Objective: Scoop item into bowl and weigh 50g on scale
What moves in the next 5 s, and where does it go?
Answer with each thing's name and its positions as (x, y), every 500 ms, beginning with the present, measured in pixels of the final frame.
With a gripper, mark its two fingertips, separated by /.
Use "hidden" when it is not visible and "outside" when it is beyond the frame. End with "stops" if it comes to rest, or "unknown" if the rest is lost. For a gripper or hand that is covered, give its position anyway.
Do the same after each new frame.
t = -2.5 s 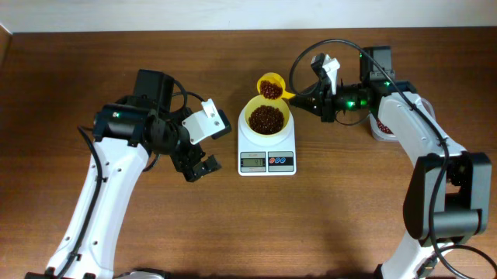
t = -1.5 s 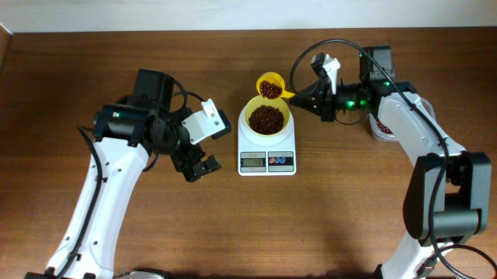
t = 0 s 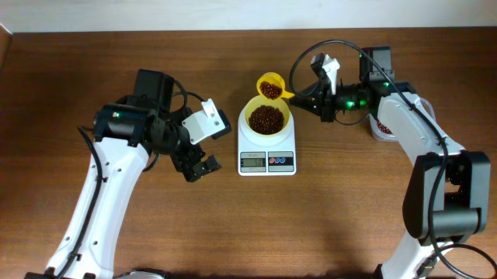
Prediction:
yellow measuring scoop: (278, 89) (278, 89) (277, 88) (285, 85) (331, 83) (395, 91) (416, 106) (425, 118) (427, 114) (432, 99) (435, 86)
robot's right gripper: (290, 100)/(290, 100) (290, 100)/(290, 100) (289, 100)/(289, 100) (289, 100)/(289, 100) (332, 85)/(332, 85) (406, 119)/(406, 119) (434, 121)/(434, 121) (426, 130)/(426, 130) (427, 123)/(427, 123) (421, 121)/(421, 121) (439, 93)/(439, 93)

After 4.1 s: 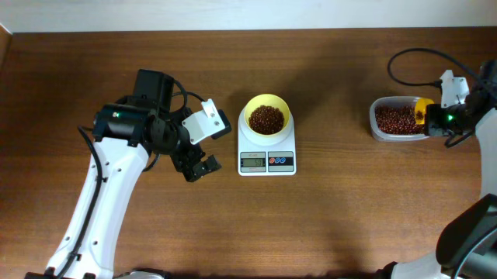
yellow measuring scoop: (427, 113) (434, 95) (424, 99) (369, 164) (363, 179) (362, 186) stops
robot's right gripper: (426, 123)/(426, 123) (424, 119)/(424, 119) (440, 106)/(440, 106) (368, 174)/(368, 174) (358, 184)/(366, 193) (360, 190)/(381, 209) (365, 145)/(393, 152) (358, 144)/(381, 154) (357, 182)/(392, 176) (339, 189)/(377, 166) (336, 185)/(373, 162)

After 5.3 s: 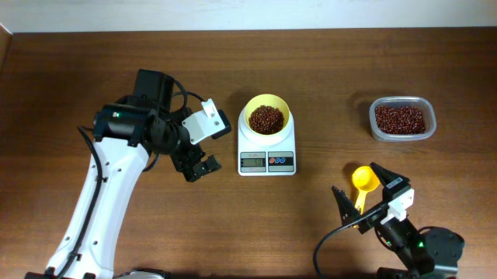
robot's left gripper: (203, 133)/(220, 167) (203, 132)/(220, 167) (203, 133)/(220, 167) (203, 132)/(220, 167) (203, 132)/(220, 167) (203, 132)/(220, 167) (203, 132)/(220, 167) (203, 132)/(220, 167) (204, 125)/(222, 161) (171, 149)/(208, 175) (149, 163)/(191, 174)
robot's right gripper: (335, 188)/(370, 165) (330, 193)/(363, 168) (331, 190)/(365, 164) (345, 174)/(384, 159) (340, 178)/(377, 166) (340, 178)/(379, 165) (346, 175)/(386, 165) stops

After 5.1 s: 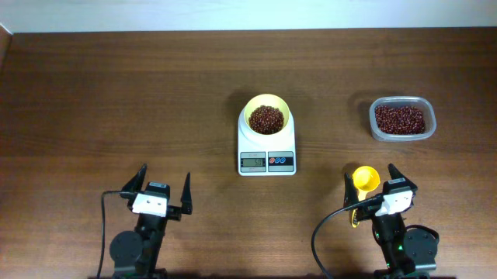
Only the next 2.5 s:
robot's left gripper: (145, 166)/(187, 173) (136, 170)/(178, 171) stops

